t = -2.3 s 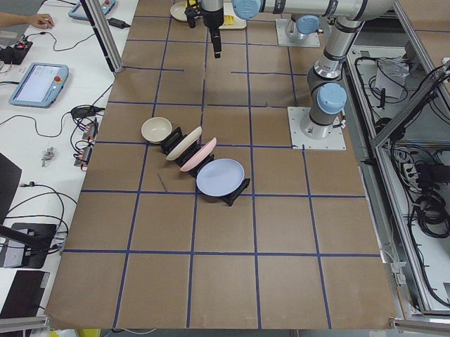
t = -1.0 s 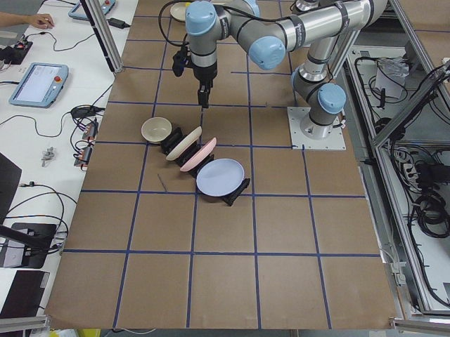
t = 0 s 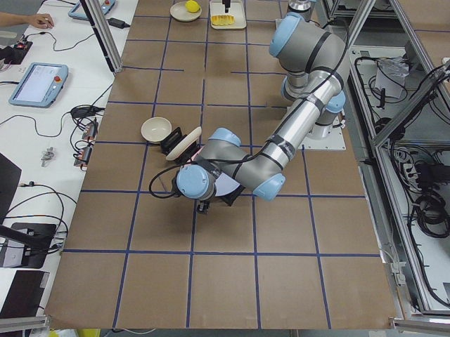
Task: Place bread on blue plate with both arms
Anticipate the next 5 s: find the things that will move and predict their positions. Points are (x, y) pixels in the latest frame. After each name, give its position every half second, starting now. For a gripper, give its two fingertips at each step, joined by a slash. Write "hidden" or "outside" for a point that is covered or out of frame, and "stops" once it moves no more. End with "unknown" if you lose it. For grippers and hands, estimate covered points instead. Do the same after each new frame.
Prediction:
blue plate: (220, 177) (220, 177) (220, 177) (220, 177) (222, 176) (231, 161) (235, 138) (229, 99) (220, 65) (207, 46) (206, 47)
yellow ridged bread: (223, 20) (223, 20) (223, 20) (223, 20) (223, 20) (223, 20) (223, 20) (223, 20) (223, 16) (222, 5) (222, 8)
robot's left gripper: (208, 204)/(214, 181) (210, 208)/(215, 187) (215, 206)/(219, 185) (216, 202)/(218, 190) (216, 195)/(216, 194) (219, 187)/(219, 185) (231, 160)/(232, 158) (227, 118)/(228, 116) (211, 74)/(211, 72) (200, 52)/(201, 51) (198, 51)/(198, 50)
robot's right gripper: (227, 13)/(225, 4) (222, 17)/(221, 9) (223, 20)/(223, 12) (223, 18)/(224, 11) (224, 19)/(225, 13) (223, 20)/(224, 14) (222, 22)/(223, 16) (222, 24)/(223, 19) (219, 18)/(219, 16) (213, 6)/(213, 5) (209, 3)/(210, 2)

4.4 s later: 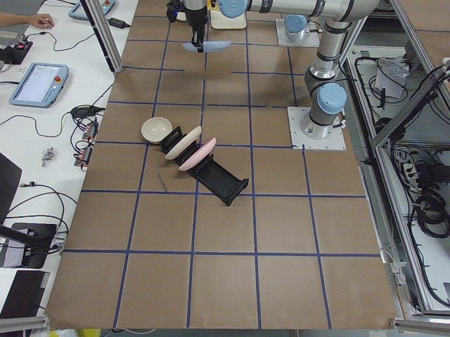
blue plate: (207, 46) (206, 47) (205, 47) (204, 47) (204, 48) (204, 48) (206, 57) (207, 65) stops
yellow ridged bread: (221, 4) (222, 7) (222, 11) (222, 13) hidden hidden hidden hidden (217, 38) (215, 46) (213, 55)
robot's left gripper: (201, 53)/(202, 52) (198, 51)/(198, 50) (199, 53)/(199, 52) (201, 54)/(201, 53) (203, 53)/(203, 52) (201, 56)/(201, 55) (206, 60)/(206, 54) (197, 70)/(199, 57) (196, 68)/(199, 54) (202, 61)/(206, 47) (202, 63)/(206, 49)
robot's right gripper: (214, 8)/(214, 7) (210, 2)/(210, 1) (211, 13)/(211, 12) (210, 16)/(210, 15) (210, 17)/(210, 16) (210, 18)/(210, 17) (210, 18)/(210, 17) (211, 19)/(211, 18) (214, 39)/(215, 38) (214, 57)/(214, 56) (214, 60)/(214, 55)

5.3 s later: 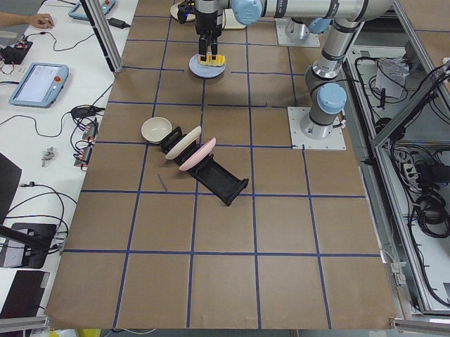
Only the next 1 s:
robot's right gripper: (214, 60)/(213, 52) (202, 43)/(202, 34) (191, 9)/(191, 0)

